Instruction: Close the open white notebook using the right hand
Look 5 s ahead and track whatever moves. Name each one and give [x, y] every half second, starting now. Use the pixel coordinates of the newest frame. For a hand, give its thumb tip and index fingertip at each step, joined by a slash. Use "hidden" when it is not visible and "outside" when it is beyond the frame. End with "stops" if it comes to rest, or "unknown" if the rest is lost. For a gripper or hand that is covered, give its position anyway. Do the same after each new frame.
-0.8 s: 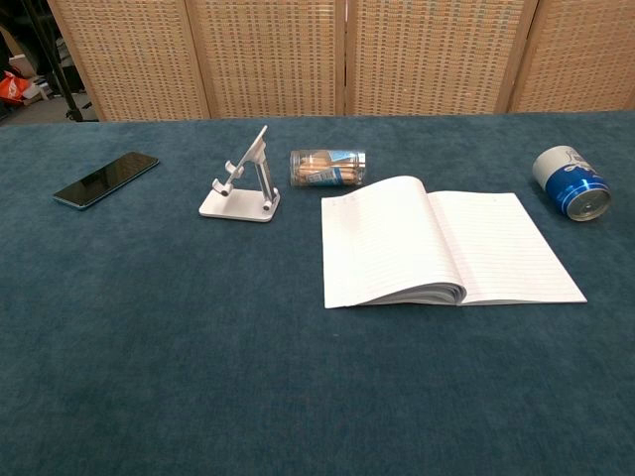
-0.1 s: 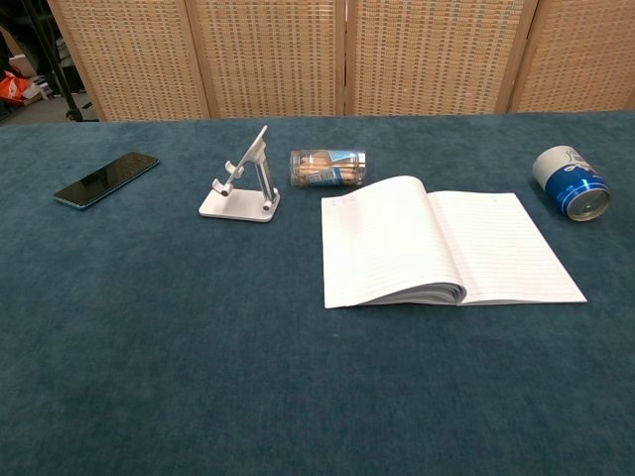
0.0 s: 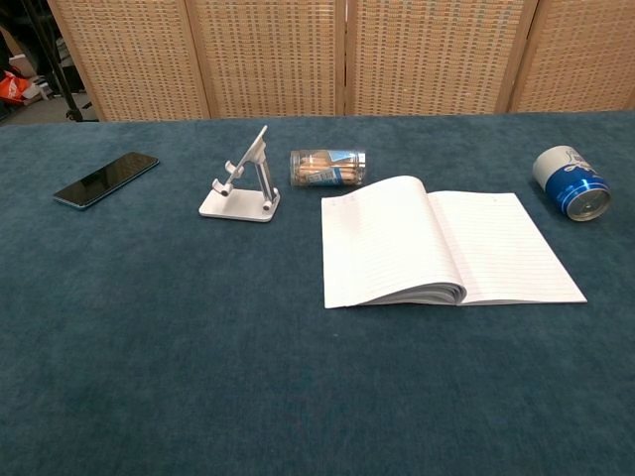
right robot hand: outside outside outside [567, 285]/[534, 154] [497, 283]/[479, 163] [468, 295]/[453, 177] [448, 308]/[433, 195] [433, 312]/[421, 203] [413, 309]/[403, 202] [400, 308]/[392, 205] [401, 302]/[395, 202]

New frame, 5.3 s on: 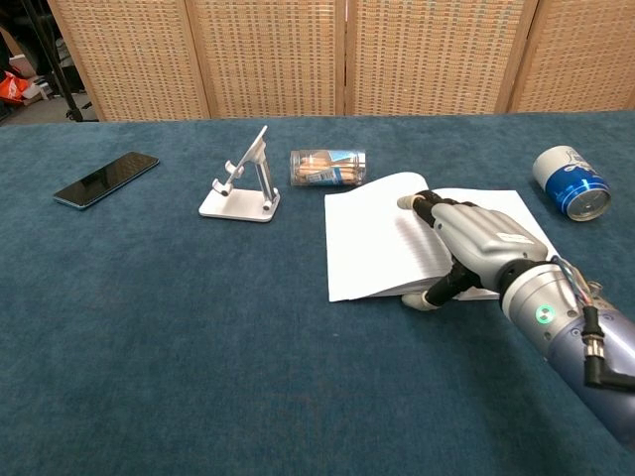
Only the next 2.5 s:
white and yellow notebook: [443, 241] [456, 220] [474, 207] [494, 208] [511, 218] [514, 220]
right robot hand: [404, 297]/[399, 202] [428, 266]/[423, 191] [456, 242]/[456, 165] [492, 216]/[496, 135] [533, 177]/[541, 92] outside

